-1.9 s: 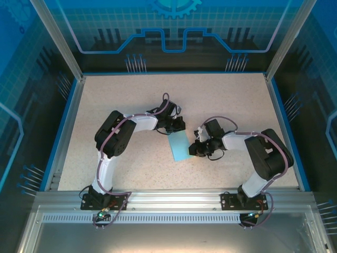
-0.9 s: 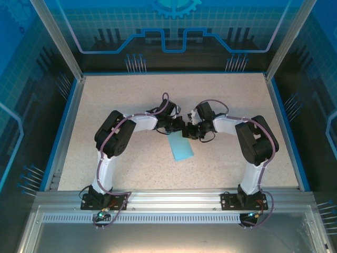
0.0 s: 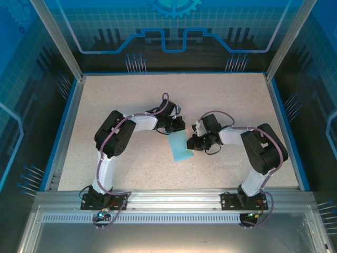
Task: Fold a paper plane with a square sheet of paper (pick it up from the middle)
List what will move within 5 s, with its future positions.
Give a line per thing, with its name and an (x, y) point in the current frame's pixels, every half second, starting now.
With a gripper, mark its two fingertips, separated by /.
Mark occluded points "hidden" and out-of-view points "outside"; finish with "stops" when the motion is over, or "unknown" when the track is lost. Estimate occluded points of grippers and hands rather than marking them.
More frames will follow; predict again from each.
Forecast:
robot's left gripper: (183, 129)/(184, 128) (183, 129)/(184, 128) (181, 127)/(185, 126) (164, 119)/(173, 116) (146, 133)/(157, 127) (144, 138)/(156, 132) (155, 144)/(166, 139) (163, 154)/(174, 149) (163, 159)/(174, 154) (164, 158)/(172, 154) (166, 157)/(174, 153)
robot's right gripper: (187, 148)/(188, 148) (191, 157)/(192, 157) (192, 149)/(196, 149) (183, 141)/(188, 140) (177, 154)/(182, 153) (176, 139)/(181, 138) (177, 133)/(182, 133) (178, 132)/(183, 132) (179, 131)/(183, 132) (175, 134)/(181, 133) (177, 139)/(183, 139)

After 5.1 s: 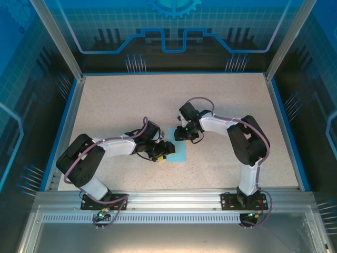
robot's left gripper: (165, 158)/(174, 153) (167, 158)/(176, 153) (166, 158)/(176, 154) (169, 156)/(177, 153) (172, 155)/(178, 152) (172, 155)/(177, 153) (171, 155)/(177, 153) (174, 157)/(179, 155) (176, 151)/(182, 148) stops

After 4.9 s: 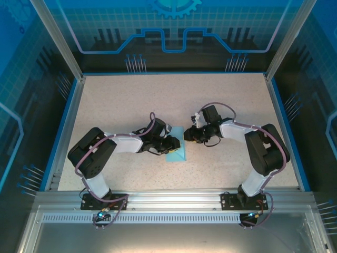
robot's right gripper: (183, 139)/(187, 140) (182, 145)/(185, 146) (183, 146)/(184, 146) (183, 145)/(184, 145) (184, 146)/(184, 146) (184, 146)/(185, 146) (183, 145)/(186, 145) (183, 147)/(185, 148) (182, 156)/(183, 156) stops

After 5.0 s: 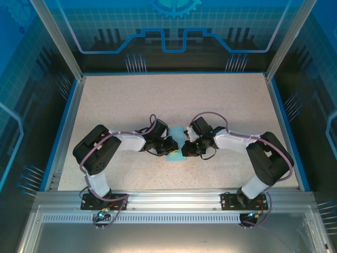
robot's left gripper: (176, 151)/(177, 150) (175, 151)/(177, 150) (175, 151)/(177, 150) (175, 151)/(177, 150) (176, 151)/(177, 150) (176, 151)/(177, 150) (173, 148)/(175, 147) (168, 144)/(169, 143) (172, 138)/(174, 137) (175, 144)/(176, 144) (174, 146)/(175, 146)
robot's right gripper: (183, 155)/(184, 155) (182, 156)/(183, 156) (183, 158)/(184, 158) (187, 161)/(188, 161) (182, 155)/(183, 155) (184, 158)/(185, 158) (184, 158)/(185, 158) (184, 158)/(185, 158) (185, 158)/(186, 158) (181, 150)/(182, 150) (182, 148)/(184, 148)

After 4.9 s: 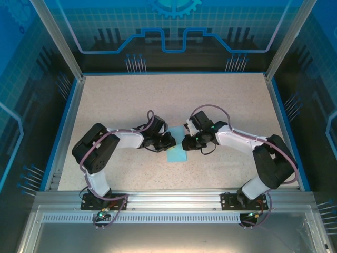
robot's right gripper: (184, 148)/(185, 148) (178, 154)/(179, 154) (178, 155)/(179, 155) (178, 155)/(179, 155) (183, 158)/(184, 158) (190, 161)/(191, 161) (185, 146)/(186, 146) stops

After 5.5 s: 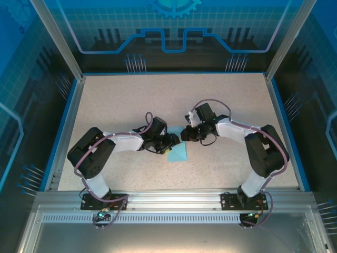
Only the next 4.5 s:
light blue folded paper: (176, 144) (176, 144) (176, 144) (176, 143) (174, 141) (170, 138) (155, 134) (144, 131) (152, 131) (164, 134)
robot's left gripper: (171, 149)/(179, 144) (171, 150)/(177, 145) (171, 149)/(178, 145) (173, 147)/(178, 144) (175, 144)/(175, 144) (166, 134)/(166, 133) (145, 125)/(145, 125) (154, 133)/(155, 133) (166, 136)/(169, 137) (171, 133)/(181, 134)
robot's right gripper: (181, 139)/(183, 139) (183, 145)/(185, 145) (184, 145)/(185, 145) (184, 145)/(185, 145) (184, 144)/(186, 144) (195, 127)/(207, 128) (200, 130)/(216, 133) (204, 129)/(220, 133) (207, 130)/(223, 135) (200, 132)/(216, 136)

